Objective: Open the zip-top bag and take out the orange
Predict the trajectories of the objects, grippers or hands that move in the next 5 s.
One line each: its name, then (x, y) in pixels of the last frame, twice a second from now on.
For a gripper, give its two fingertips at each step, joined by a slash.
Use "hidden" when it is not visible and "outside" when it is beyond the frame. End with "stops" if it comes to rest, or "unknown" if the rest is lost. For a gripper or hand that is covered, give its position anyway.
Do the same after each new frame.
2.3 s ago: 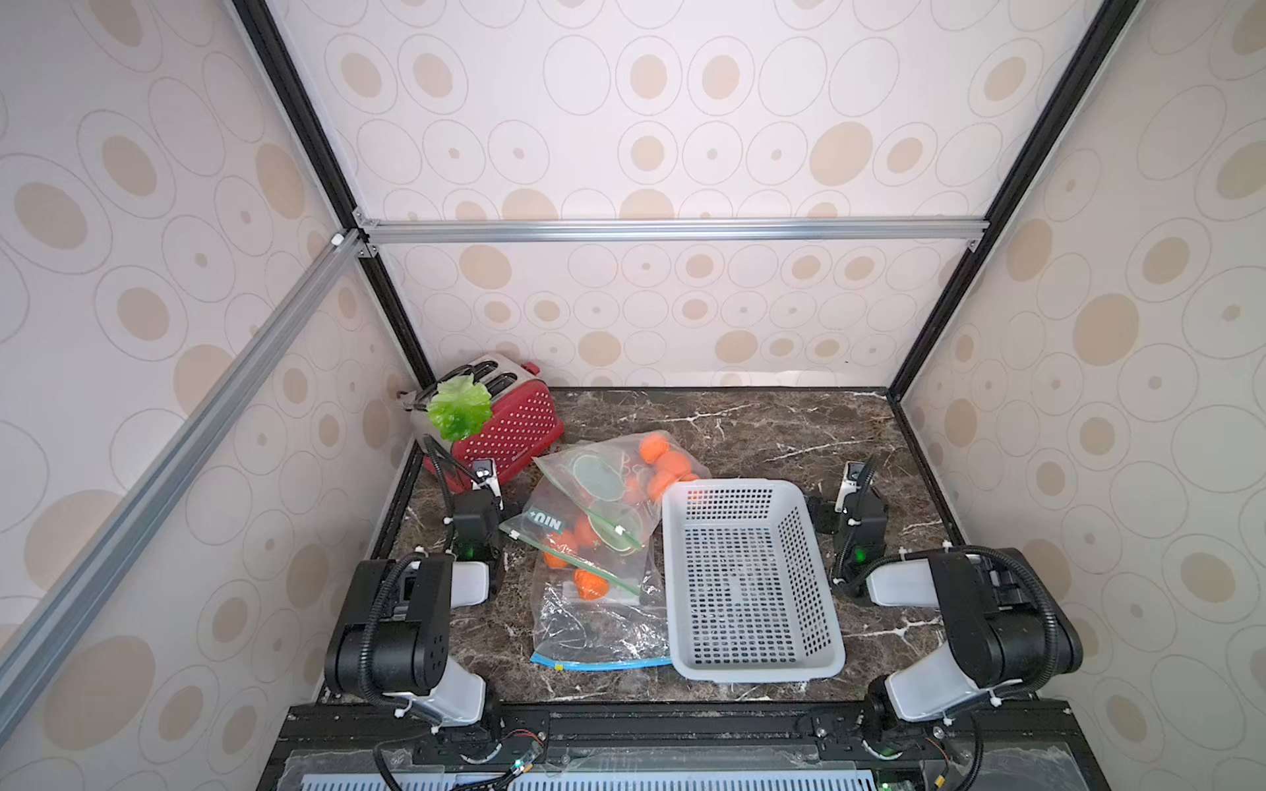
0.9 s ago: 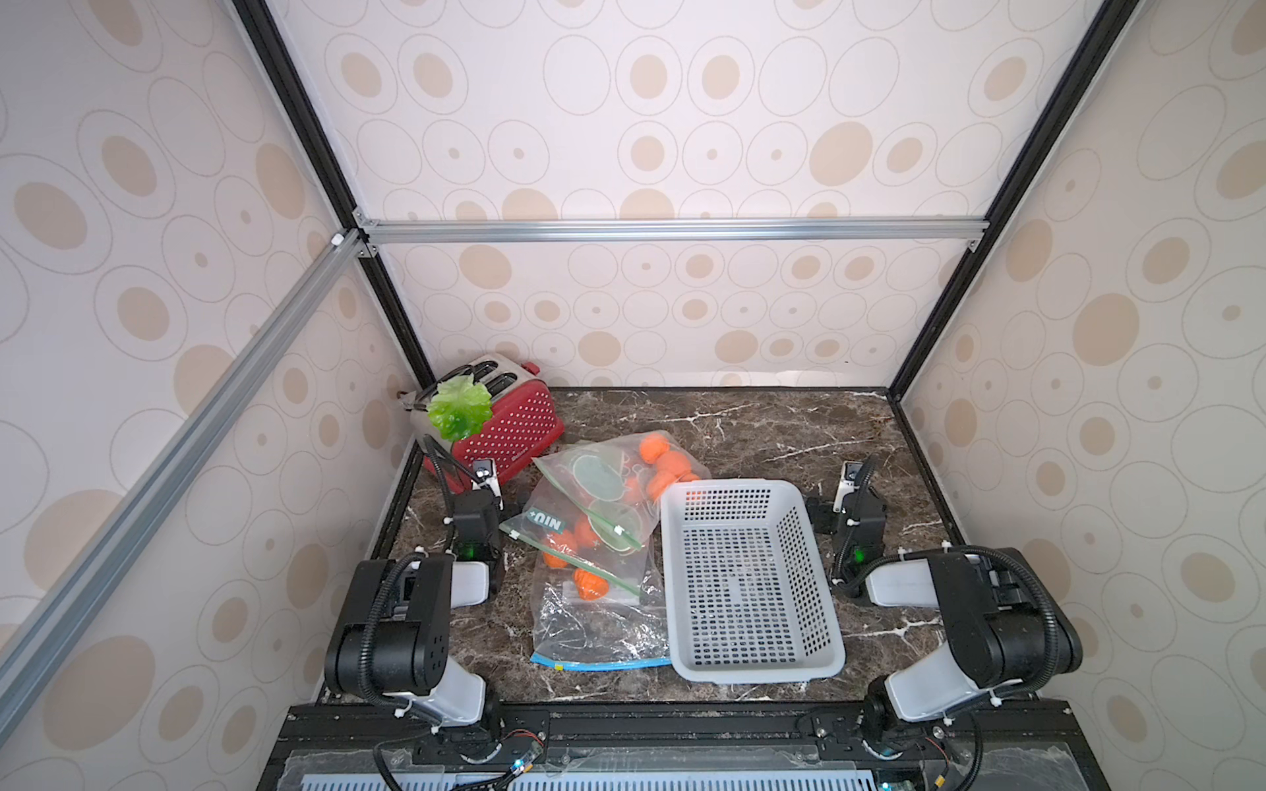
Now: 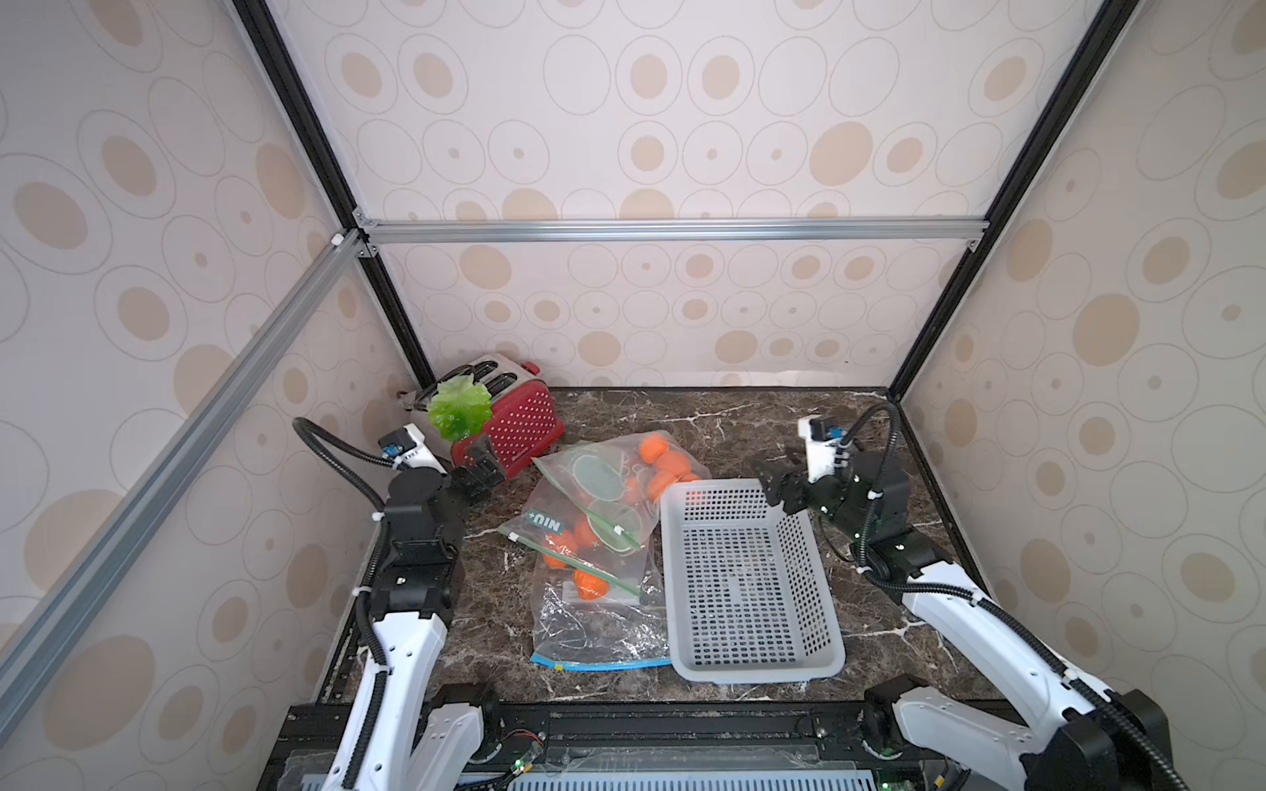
green-zip bag of oranges: (621, 484) (621, 484) (621, 484) (621, 484) (621, 484) (656, 442) (660, 407) (667, 352) (670, 383) (669, 427) (651, 446)
green-zip bag of oranges: (588, 518) (589, 518) (589, 518) (589, 518) (589, 518) (589, 518) (591, 518) (593, 517) (598, 489) (603, 462) (600, 458)
clear blue-zip bag: (601, 609) (601, 609) (601, 609) (601, 609) (601, 609) (601, 609) (601, 609) (601, 609) (606, 573) (610, 540) (605, 550)
robot's left gripper: (439, 464)/(485, 437) (472, 509)/(522, 502) (473, 525)/(522, 517) (471, 526)/(521, 518) (467, 527)/(518, 519) (475, 510)/(523, 501) (560, 549)/(584, 543) (584, 584)/(606, 577) (590, 573)/(613, 565) (601, 517)/(624, 508) (502, 493)/(545, 479)
robot's right gripper: (753, 462)/(785, 448) (666, 544)/(678, 519) (636, 544)/(644, 523) (628, 550)/(634, 531) (627, 543)/(628, 543) (652, 456)/(652, 456) (667, 341)/(667, 341) (682, 260)/(682, 260) (695, 305)/(695, 305) (692, 359)/(692, 359) (627, 363)/(627, 363)

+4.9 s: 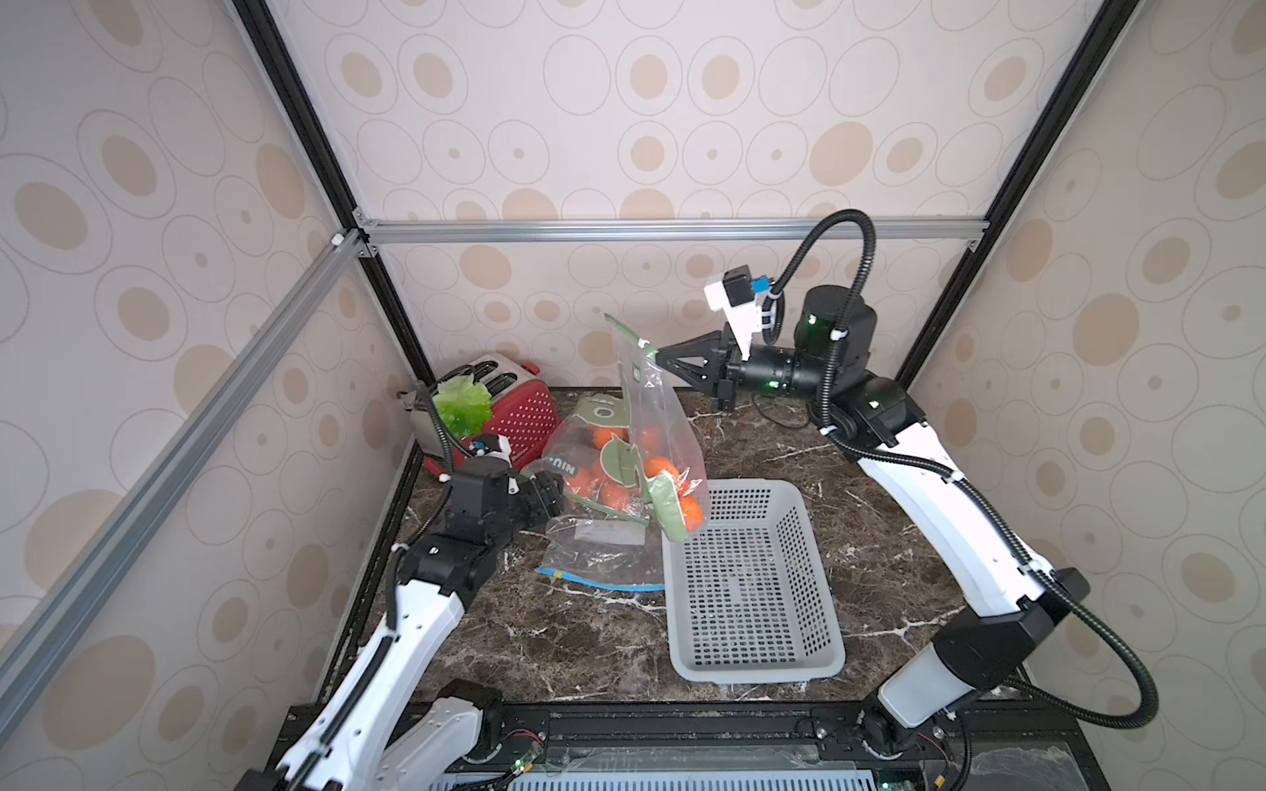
green-zip bag of oranges: (663, 435) (605, 489) (583, 521) (590, 531) (592, 533) (594, 536) (594, 540) stops
robot's left gripper: (521, 493)/(559, 479) (457, 513)/(513, 503) (538, 510)/(579, 533) (577, 489)/(597, 536) (645, 522)/(642, 563) (652, 508)/(650, 536) (649, 524)/(649, 540) (647, 527)/(646, 545) (646, 522)/(646, 555) (645, 540)/(645, 551) (643, 544)/(644, 548)
robot's right gripper: (649, 356)/(649, 356) (592, 435)/(592, 435) (661, 525)/(661, 525) (664, 543)/(664, 543) stops

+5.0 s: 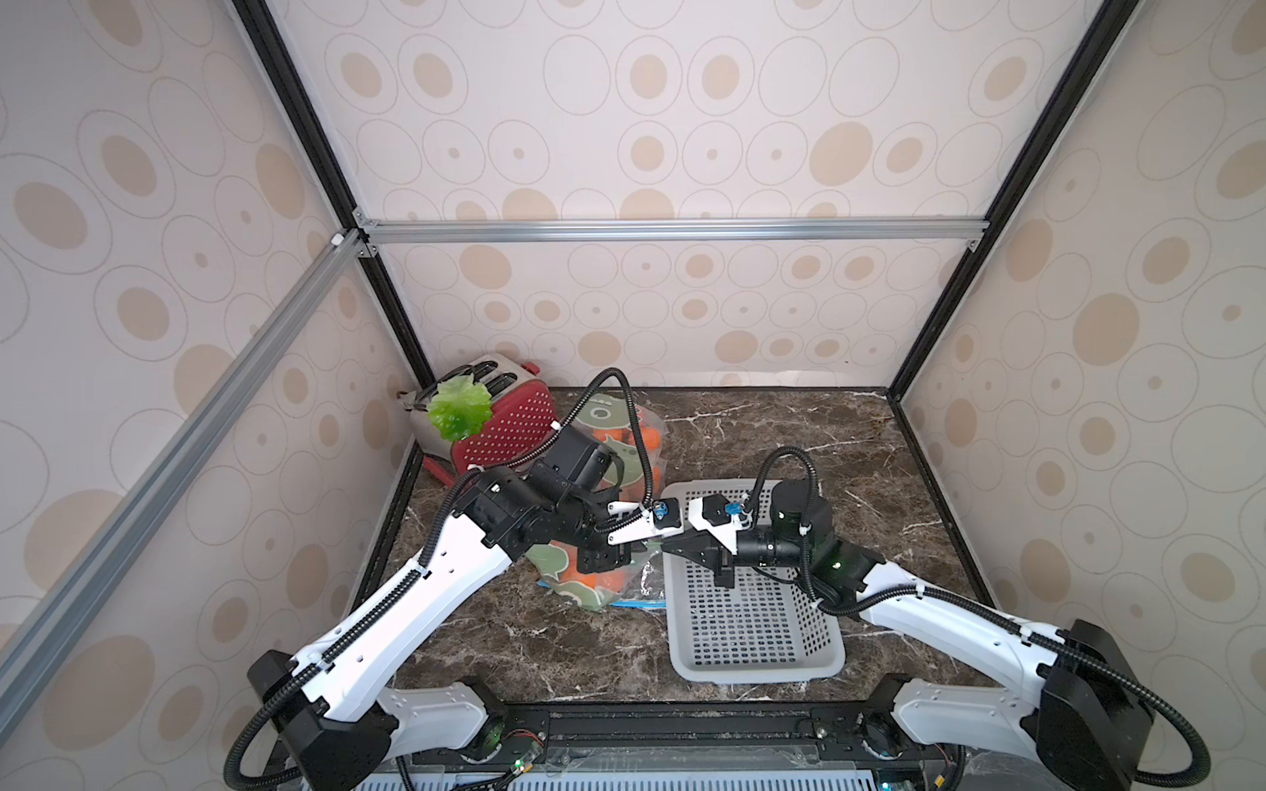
green-zip bag of oranges: (586, 544) (595, 544) (599, 547) (603, 550) (603, 550) (601, 552) (598, 555) (592, 571) (588, 581) (584, 588) (586, 575)
robot's left gripper: (643, 544)/(644, 548) (628, 526)/(629, 530) (591, 512)/(592, 516) (560, 516)/(562, 520) (544, 524)/(546, 528) (531, 533)/(533, 536) (525, 537)/(527, 541) (522, 538)/(543, 575) (544, 559)/(560, 590) (583, 570)/(593, 589) (587, 584)/(590, 590)
robot's right gripper: (661, 546)/(661, 546) (672, 532)/(672, 532) (678, 516)/(678, 516) (682, 510)/(682, 510) (683, 509)/(683, 509) (684, 508)/(684, 508) (684, 509)/(684, 509) (680, 521)/(680, 521) (668, 568)/(668, 568) stops

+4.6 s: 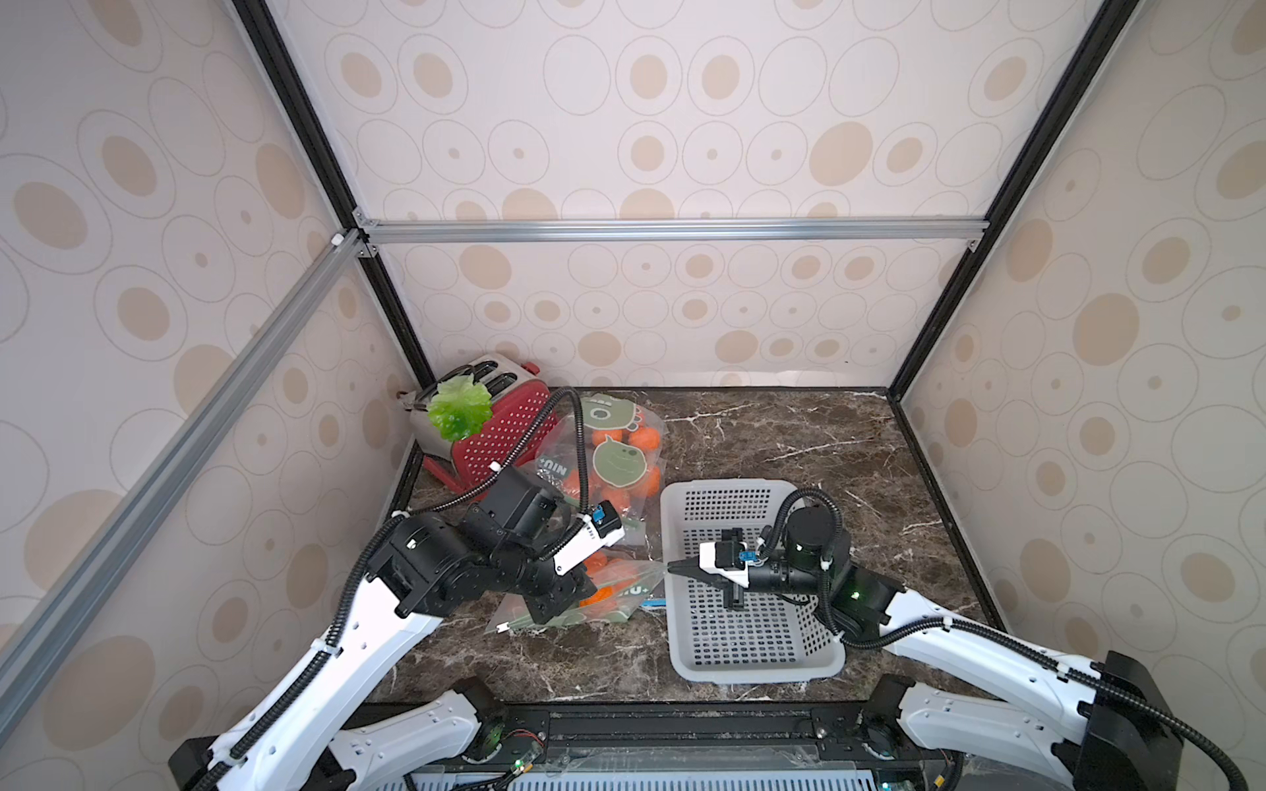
green-zip bag of oranges: (583, 589) (587, 570) (583, 540) (576, 534) (582, 546) (605, 557) (619, 568) (624, 575) (621, 593) (619, 602) (605, 589)
robot's left gripper: (584, 575)/(593, 592) (585, 562)/(586, 563) (570, 493)/(570, 494) (546, 470)/(547, 470) (604, 495)/(605, 495) (637, 480)/(638, 480) (547, 494)/(594, 499) (560, 514)/(600, 511) (573, 568)/(608, 565) (561, 576)/(595, 571) (524, 568)/(562, 557)
robot's right gripper: (667, 570)/(667, 570) (666, 572)/(673, 533) (672, 494)/(685, 466) (623, 491)/(626, 480) (613, 521)/(616, 516) (636, 537)/(642, 530) (662, 565)/(668, 556) (684, 575)/(692, 563) (682, 576)/(693, 560) (663, 586)/(683, 563) (611, 545)/(611, 545)

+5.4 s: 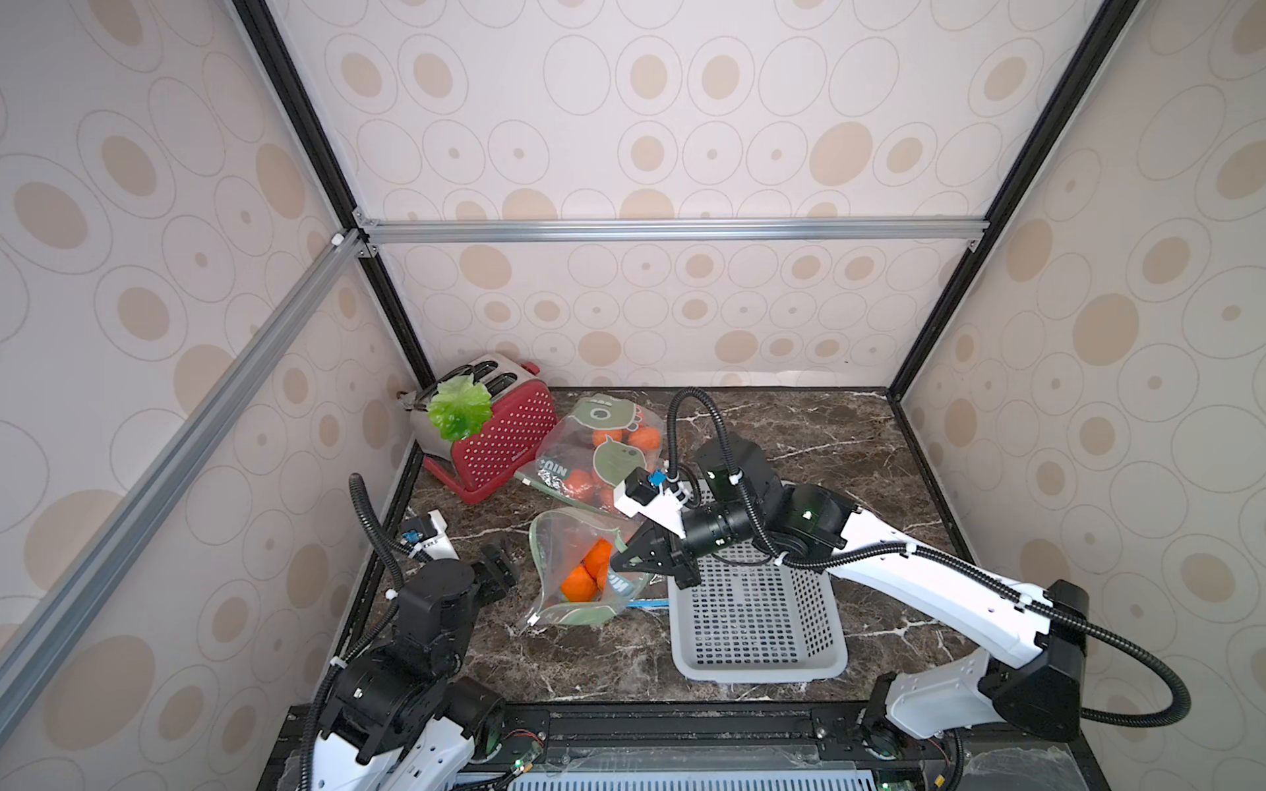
green-zip bag of oranges: (582, 570) (618, 598) (655, 627) (665, 631) (668, 631) (662, 631) (629, 610) (612, 597) stops
robot's left gripper: (460, 554)/(503, 535) (509, 557)/(550, 545) (577, 554)/(608, 549) (612, 582)/(641, 581) (633, 579)/(645, 578) (633, 561)/(633, 561) (557, 558)/(558, 558) (543, 570)/(543, 570) (545, 570)/(546, 570) (547, 569)/(548, 569) (556, 571)/(556, 571)
robot's right gripper: (607, 565)/(607, 565) (671, 594)/(671, 594) (713, 597)/(713, 597) (727, 591)/(727, 591) (724, 589)/(724, 589) (719, 583)/(719, 583) (701, 549)/(704, 548) (706, 559)/(729, 538) (711, 577)/(717, 566) (681, 584)/(683, 579) (634, 601)/(638, 580)

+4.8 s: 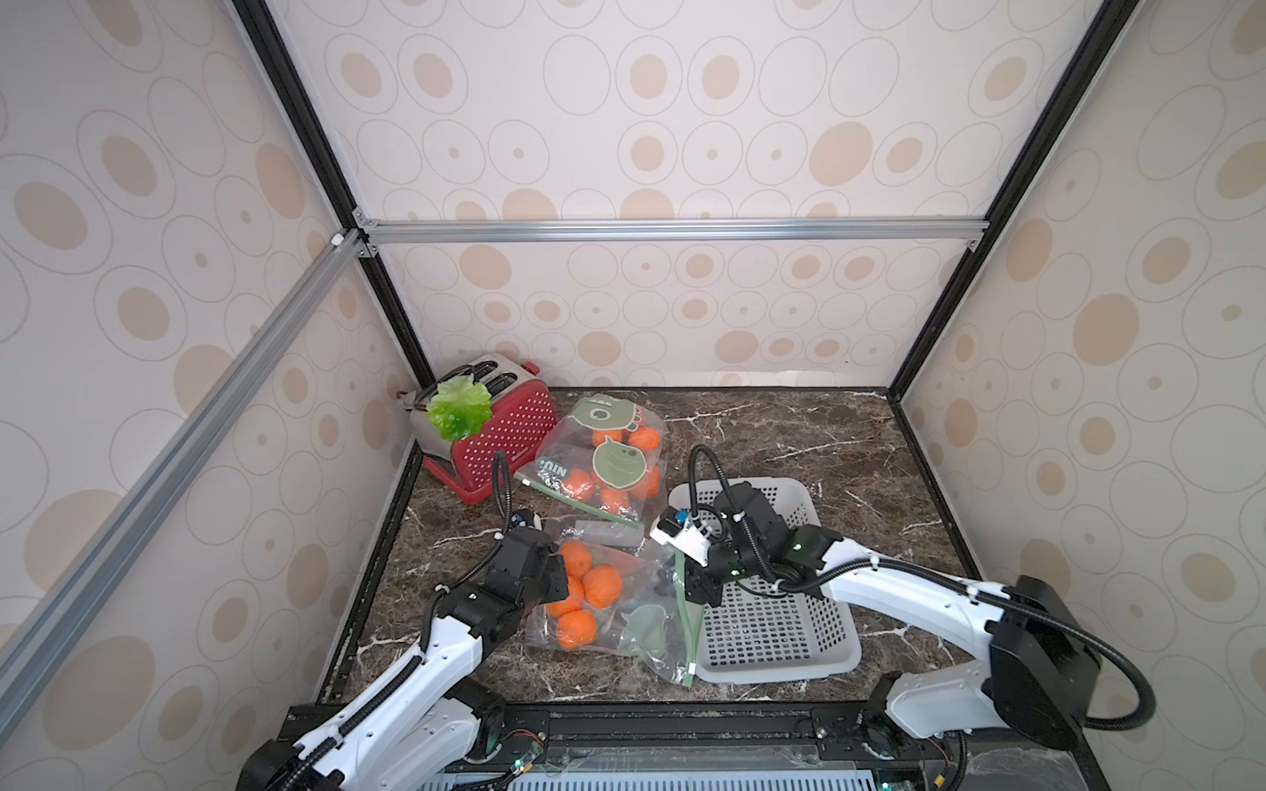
white perforated plastic basket: (762, 579) (762, 579) (762, 579) (768, 581) (782, 583) (794, 582) (801, 581) stops
robot's left gripper: (553, 569)/(554, 569) (555, 574)/(556, 574) (560, 569)/(561, 569) (567, 561)/(568, 561) (564, 557)/(565, 557) (540, 565)/(541, 565) (544, 574)/(545, 574) (585, 559)/(585, 559) (596, 556)/(597, 556) (568, 575)/(568, 574) (551, 596)/(551, 596)
robot's right gripper: (653, 590)/(656, 576) (617, 602)/(620, 575) (607, 614)/(604, 593) (609, 594)/(615, 568) (618, 607)/(624, 570) (629, 593)/(640, 557) (635, 607)/(639, 573) (630, 632)/(629, 596) (627, 608)/(632, 571) (628, 609)/(629, 583) (622, 652)/(616, 612)

